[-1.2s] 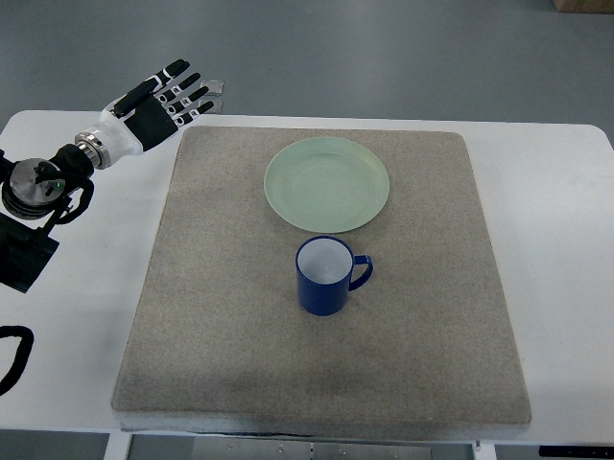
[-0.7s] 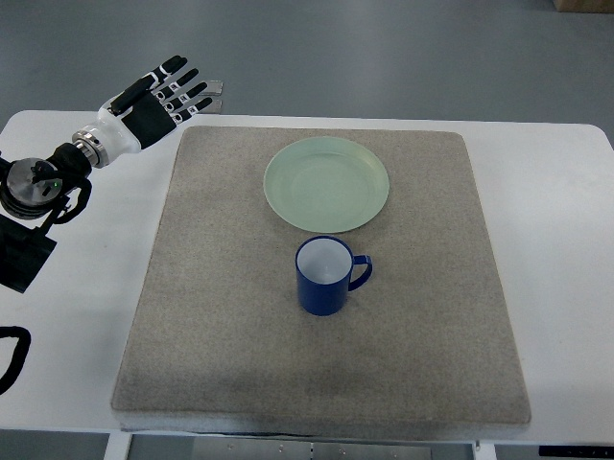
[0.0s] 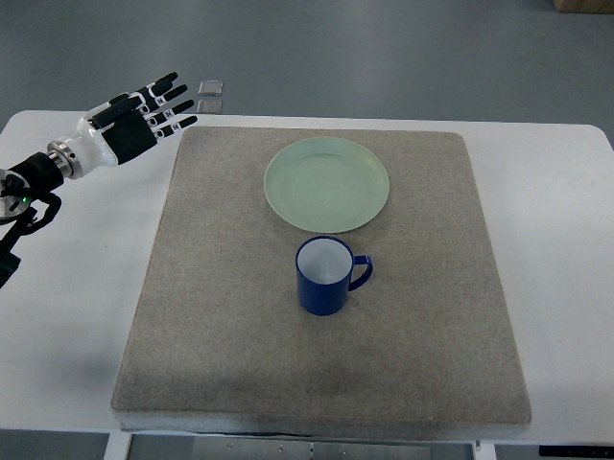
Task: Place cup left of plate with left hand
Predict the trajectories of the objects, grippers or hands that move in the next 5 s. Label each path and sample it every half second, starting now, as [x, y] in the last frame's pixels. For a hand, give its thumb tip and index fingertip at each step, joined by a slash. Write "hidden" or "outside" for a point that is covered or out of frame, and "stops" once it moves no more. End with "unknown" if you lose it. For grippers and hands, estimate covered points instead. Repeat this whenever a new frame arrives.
black and white robot hand: [139, 100]/[177, 75] [190, 183]/[205, 139] [228, 258]/[245, 190] [269, 291]/[290, 219] [291, 295]/[313, 221] [308, 298]/[331, 223] [320, 300]/[344, 227] [321, 295]/[345, 234] [321, 293]/[345, 237] [321, 280]/[343, 233] [319, 274]/[340, 232]

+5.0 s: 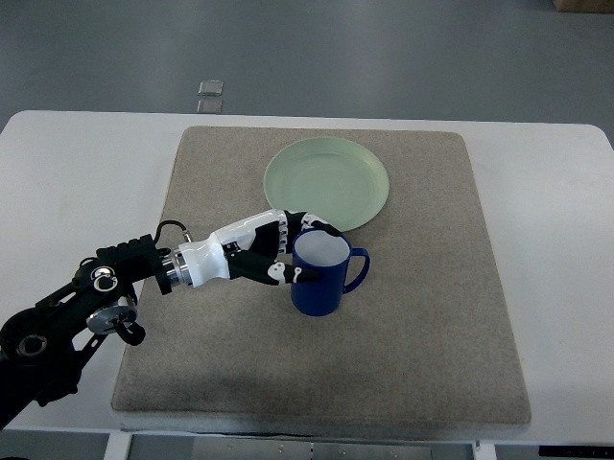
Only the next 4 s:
blue mug with white interior: [324, 271] [301, 210] [236, 173] [183, 147] [191, 162] [199, 172] stops
black and white robot hand: [319, 276]/[341, 235] [296, 214]/[314, 171] [233, 172]/[240, 135] [183, 141]/[180, 110] [196, 159]/[187, 120] [196, 164]/[180, 111] [171, 135]/[147, 76] [118, 59]/[100, 19] [106, 43]/[118, 30]

